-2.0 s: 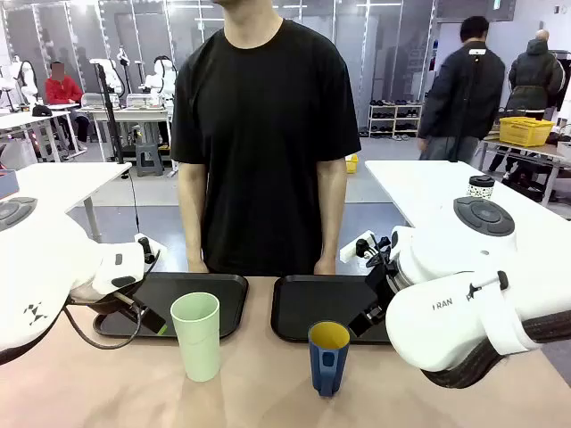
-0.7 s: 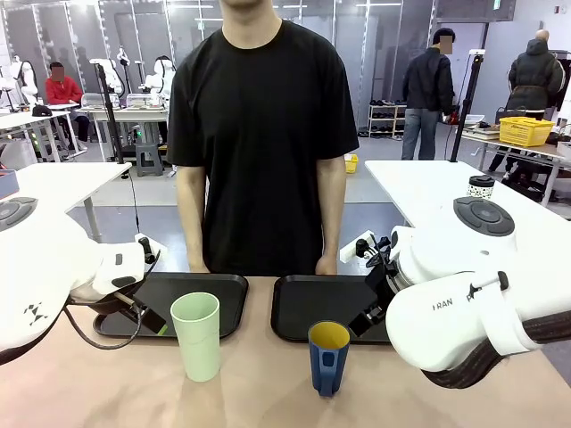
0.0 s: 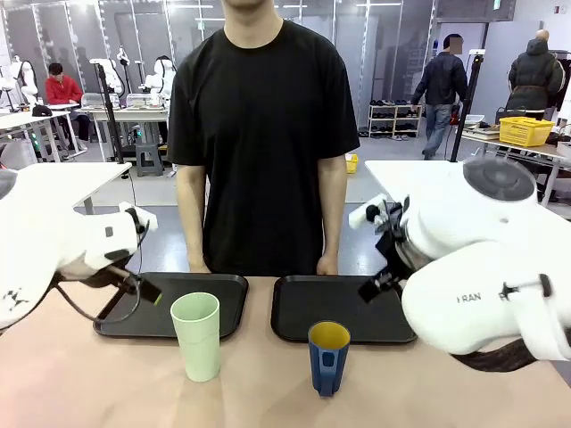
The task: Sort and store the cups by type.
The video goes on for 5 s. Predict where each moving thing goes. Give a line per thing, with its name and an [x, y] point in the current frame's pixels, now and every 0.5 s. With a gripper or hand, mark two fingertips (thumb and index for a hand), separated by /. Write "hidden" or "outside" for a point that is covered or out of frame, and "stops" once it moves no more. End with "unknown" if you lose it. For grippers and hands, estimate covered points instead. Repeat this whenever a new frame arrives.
hand on the left: [210, 279]/[203, 295] [211, 279]/[203, 295] [211, 279]/[203, 295] [210, 279]/[203, 295] [209, 279]/[202, 295] [211, 277]/[203, 293] [220, 254]/[208, 270] [220, 195]/[197, 225] [220, 227]/[201, 260] [228, 230]/[206, 262] [236, 232]/[212, 263]
hand on the right: [318, 280]/[325, 295] [318, 280]/[325, 295] [318, 280]/[325, 295] [316, 280]/[323, 295] [314, 280]/[321, 295] [314, 280]/[321, 295] [313, 279]/[320, 293] [308, 272]/[315, 283] [307, 269]/[313, 278] [315, 274]/[321, 285] [322, 278]/[329, 292]
robot's left gripper: [156, 299]/[123, 282] [169, 266]/[130, 253] [168, 265]/[129, 252] [143, 265]/[106, 256] [106, 266]/[70, 264] [112, 262]/[76, 263] [109, 263]/[74, 264] [109, 263]/[74, 264] [109, 263]/[74, 264] [107, 268]/[72, 266] [88, 329]/[74, 302]
robot's right gripper: [401, 273]/[366, 295] [414, 245]/[371, 266] [416, 245]/[372, 267] [439, 259]/[399, 276] [450, 263]/[413, 274] stops

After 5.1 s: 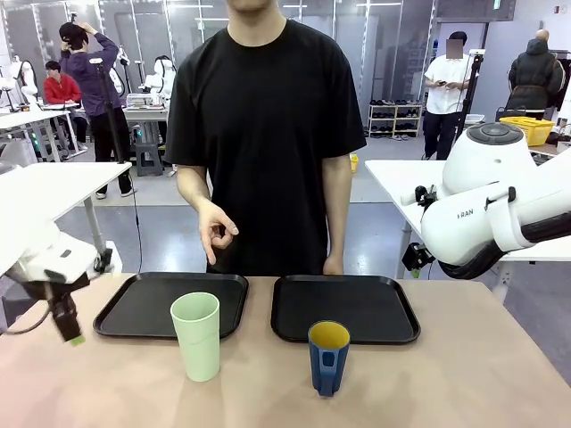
robot's left gripper: [77, 343]/[71, 311] [66, 345]/[77, 307] [66, 350]/[78, 312] [109, 347]/[125, 308] [135, 347]/[148, 307] [135, 351]/[144, 311] [144, 335]/[149, 298] [146, 340]/[152, 303] [146, 344]/[152, 307] [150, 346]/[157, 313] [154, 348]/[163, 316]

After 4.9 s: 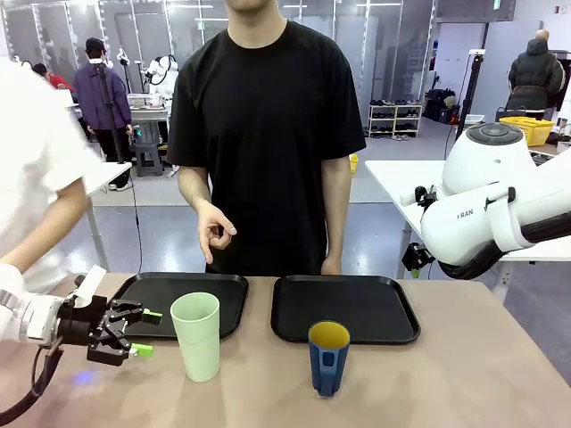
light green cup: [197, 335] [197, 335] [197, 335] [197, 335] [199, 335] [201, 334] [201, 334] [202, 332] [196, 323] [178, 309] [174, 306]
hand on the left: [236, 233]/[210, 263] [236, 234]/[211, 263] [237, 234]/[212, 264] [238, 234]/[214, 264] [238, 234]/[213, 263] [237, 233]/[212, 263] [236, 232]/[212, 262] [234, 237]/[217, 261] [227, 252]/[220, 267] [213, 272]/[207, 288] [208, 276]/[203, 292]
robot's left gripper: [152, 351]/[161, 319] [159, 346]/[169, 315] [170, 353]/[181, 322] [182, 357]/[193, 327] [191, 358]/[202, 327] [199, 358]/[211, 328] [203, 359]/[216, 329] [214, 352]/[220, 337] [210, 349]/[221, 323] [190, 335]/[201, 306] [182, 334]/[193, 305]

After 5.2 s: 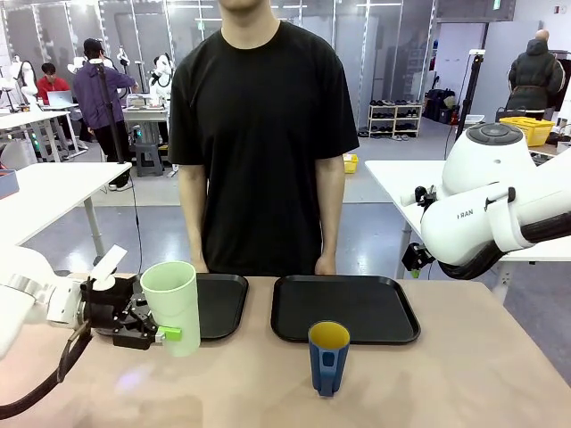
light green cup: [173, 307] [173, 307] [173, 307] [173, 307] [173, 307] [169, 296] [162, 273] [161, 261] [161, 262] [160, 265] [160, 271]
hand on the left: [207, 276]/[202, 292] [198, 185]/[184, 195] [198, 212]/[181, 236] [203, 230]/[184, 262] [213, 231]/[195, 264] [218, 231]/[199, 264] [219, 230]/[201, 264] stops
hand on the right: [316, 279]/[323, 293] [315, 277]/[322, 291] [308, 273]/[315, 283] [305, 271]/[313, 280] [309, 274]/[316, 284] [313, 276]/[320, 288] stops
robot's left gripper: [182, 334]/[194, 305] [182, 334]/[194, 305] [182, 334]/[194, 305] [182, 334]/[194, 305] [182, 334]/[194, 305] [179, 323]/[189, 296] [169, 291]/[177, 271] [169, 278]/[175, 260] [169, 279]/[176, 261] [168, 284]/[175, 266] [167, 289]/[176, 272]

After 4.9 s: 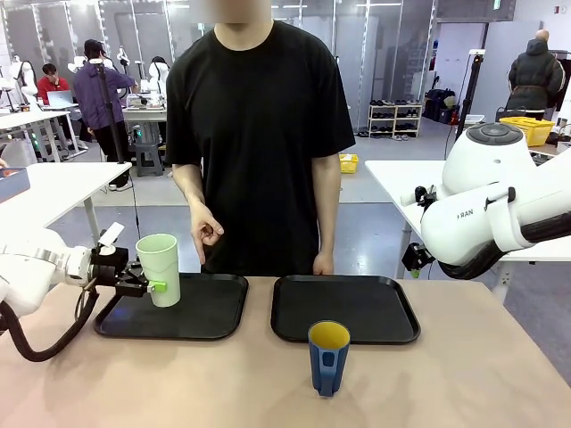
hand on the left: [222, 233]/[203, 264] [222, 233]/[203, 264] [222, 232]/[203, 263] [213, 254]/[199, 277] [204, 277]/[197, 292] stops
robot's left gripper: [167, 288]/[175, 270] [167, 295]/[176, 278] [163, 299]/[174, 280] [160, 299]/[171, 279] [151, 298]/[163, 279] [125, 291]/[136, 271] [100, 291]/[107, 268] [97, 299]/[102, 275] stops

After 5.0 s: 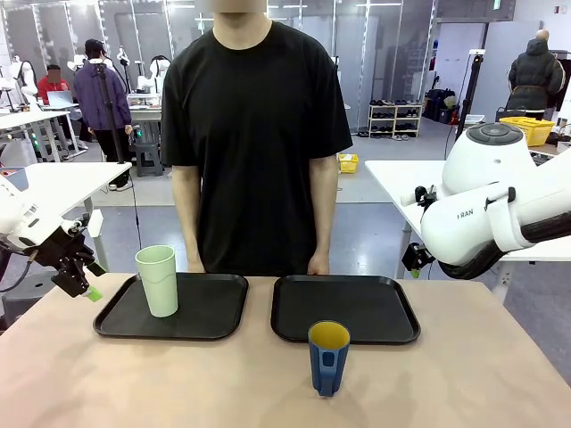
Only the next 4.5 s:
hand on the left: [204, 277]/[197, 293] [202, 277]/[194, 293] [192, 275]/[185, 290] [190, 275]/[183, 290] [200, 277]/[193, 292] [204, 277]/[197, 293] stops
hand on the right: [309, 276]/[316, 288] [283, 231]/[296, 249] [281, 235]/[307, 267] [280, 237]/[304, 268] [284, 239]/[305, 273] stops
robot's right gripper: [452, 263]/[415, 273] [452, 263]/[415, 273] [452, 263]/[415, 273] [451, 262]/[415, 273] [419, 249]/[398, 273] [422, 258]/[428, 290] [422, 258]/[429, 290] [418, 287]/[426, 321] [418, 321]/[429, 362] [394, 323]/[404, 362]

